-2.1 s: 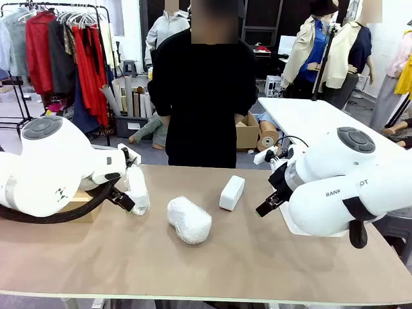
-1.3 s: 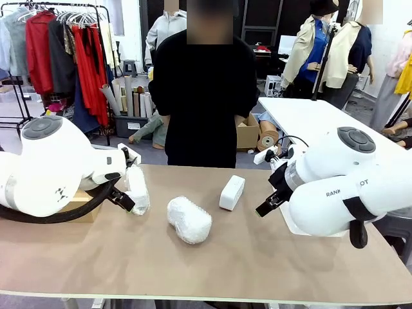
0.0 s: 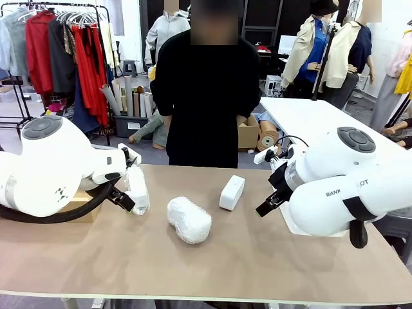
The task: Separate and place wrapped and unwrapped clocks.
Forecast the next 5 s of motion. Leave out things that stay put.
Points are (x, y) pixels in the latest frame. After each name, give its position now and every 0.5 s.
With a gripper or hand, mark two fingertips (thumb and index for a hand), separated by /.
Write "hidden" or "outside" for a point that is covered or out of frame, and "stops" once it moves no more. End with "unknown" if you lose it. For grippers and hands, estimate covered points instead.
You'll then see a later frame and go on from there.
robot's left gripper: (129, 209)/(109, 195) (129, 213)/(109, 199) (132, 203)/(115, 189) (117, 191)/(112, 174) (116, 181)/(118, 159) (117, 180)/(118, 158) (117, 181)/(119, 159) (107, 170)/(112, 149) (99, 158)/(105, 141) (94, 150)/(100, 135) (86, 142)/(95, 130)
robot's right gripper: (279, 199)/(259, 214) (275, 201)/(256, 216) (268, 204)/(252, 221) (268, 189)/(260, 207) (268, 175)/(264, 192) (269, 169)/(265, 186) (268, 172)/(265, 189) (276, 158)/(283, 175) (293, 142)/(307, 159) (303, 129)/(315, 145) (311, 117)/(320, 131)

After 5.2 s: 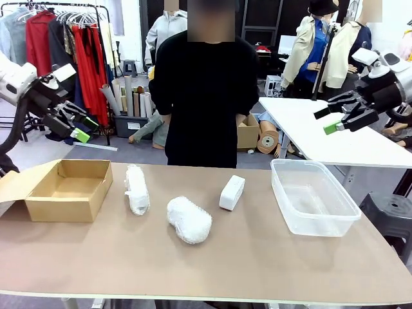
hand on the right: outside outside outside (248, 171)/(252, 177) (252, 145)/(258, 146) (239, 152)/(242, 163) (236, 155)/(238, 170) (239, 154)/(241, 168) (238, 152)/(240, 165) (235, 150)/(238, 163) (236, 149)/(239, 162)
robot's right gripper: (315, 117)/(325, 130) (321, 124)/(332, 137) (322, 126)/(333, 138) (321, 126)/(333, 139) (321, 126)/(333, 139) (321, 126)/(333, 139) (322, 126)/(333, 139) (322, 126)/(333, 139) (315, 128)/(325, 139) (289, 134)/(284, 143) (280, 164)/(264, 169)

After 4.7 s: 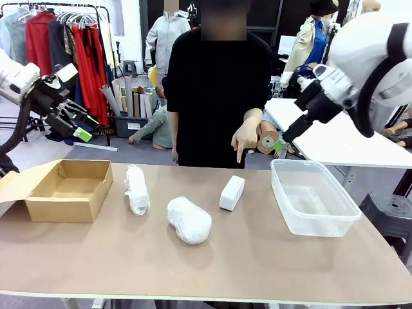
hand on the left: (178, 161)/(178, 164) (179, 161)/(179, 164) (181, 161)/(181, 164) (184, 162)/(183, 165) (187, 163)/(186, 167) stops
hand on the right: (235, 149)/(238, 162) (236, 149)/(240, 161) (238, 149)/(243, 161) (242, 151)/(246, 162) (243, 151)/(246, 162) (243, 150)/(245, 162) outside outside outside outside outside
robot's right gripper: (285, 143)/(274, 151) (275, 171)/(257, 174) (273, 172)/(255, 175) (272, 172)/(254, 174) (261, 168)/(234, 167) (257, 180)/(230, 173) (260, 183)/(234, 177) (259, 184)/(233, 179) (256, 188)/(231, 181) (249, 190)/(225, 182) (247, 193)/(224, 185)

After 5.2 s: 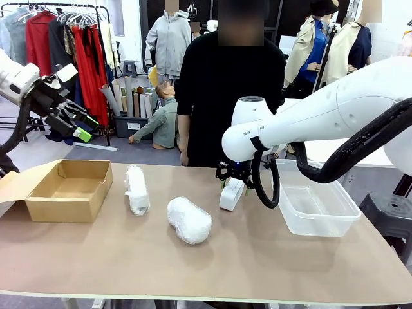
white unwrapped digital clock: (232, 192) (233, 193) (234, 184) (237, 172) (241, 164) (241, 165) (241, 149) (240, 122) (242, 105) stops
robot's right gripper: (247, 195)/(224, 187) (241, 197)/(228, 193) (241, 190)/(228, 186) (240, 170)/(226, 170) (248, 163)/(235, 166) (248, 166)/(235, 169) (246, 158)/(234, 161) (247, 120)/(234, 122) (249, 102)/(236, 104) stops

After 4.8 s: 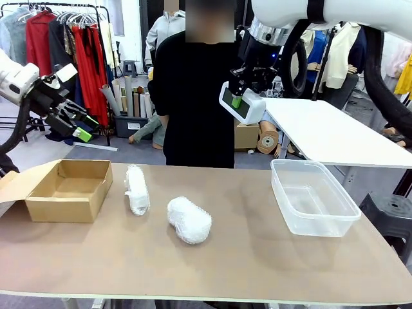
white unwrapped digital clock: (242, 103) (242, 103) (252, 104) (275, 115) (298, 138) (320, 162) (330, 173) (328, 176) (324, 179) (317, 187) (310, 194)
robot's right gripper: (249, 104)/(236, 105) (249, 104)/(236, 105) (254, 104)/(241, 106) (296, 113)/(283, 115) (336, 160)/(322, 163) (335, 171)/(320, 172) (334, 172)/(320, 174) (333, 174)/(318, 175) (329, 178)/(315, 178) (323, 183)/(309, 183) (316, 194)/(303, 193)

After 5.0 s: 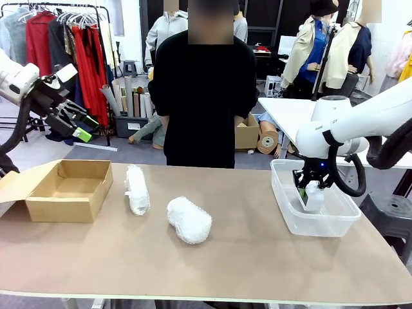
robot's right gripper: (316, 194)/(303, 193) (315, 197)/(302, 196) (321, 194)/(299, 193) (324, 188)/(299, 187) (325, 188)/(299, 187) (319, 173)/(295, 174) (306, 161)/(292, 163) (289, 150)/(291, 156) (288, 150)/(292, 155) (283, 138)/(291, 146) (278, 119)/(286, 130)

